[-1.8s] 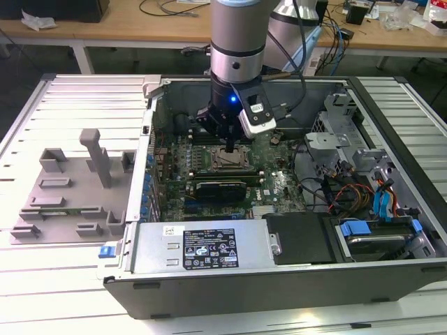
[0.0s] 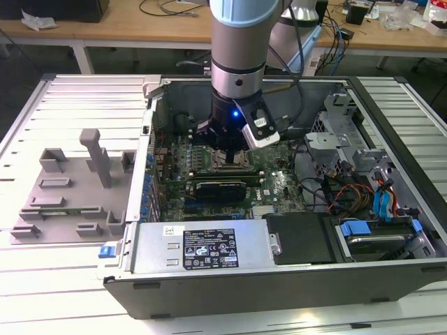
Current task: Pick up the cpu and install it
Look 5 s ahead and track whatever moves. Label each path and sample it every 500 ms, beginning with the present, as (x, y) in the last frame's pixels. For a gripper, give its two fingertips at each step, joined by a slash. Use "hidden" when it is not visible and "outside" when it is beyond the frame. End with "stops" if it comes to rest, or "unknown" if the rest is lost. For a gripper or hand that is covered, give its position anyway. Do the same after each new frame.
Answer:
gripper: (230, 162)/(230, 162) (230, 163)/(230, 163) (230, 164)/(230, 164) (226, 166)/(226, 166) (222, 169)/(222, 169) (222, 170)/(222, 170) (219, 170)/(219, 170) (216, 170)/(215, 171) (212, 172)/(212, 172) stops

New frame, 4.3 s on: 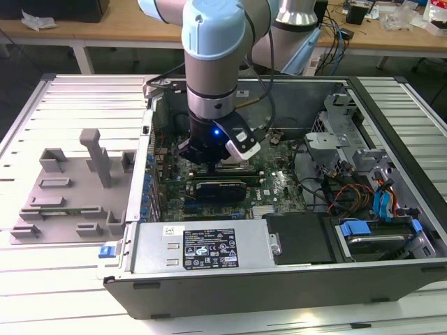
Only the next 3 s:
gripper: (212, 172)/(211, 172) (212, 170)/(211, 170) (212, 168)/(212, 168) (208, 167)/(208, 167) (209, 167)/(208, 167) (209, 161)/(208, 161) (220, 159)/(220, 159)

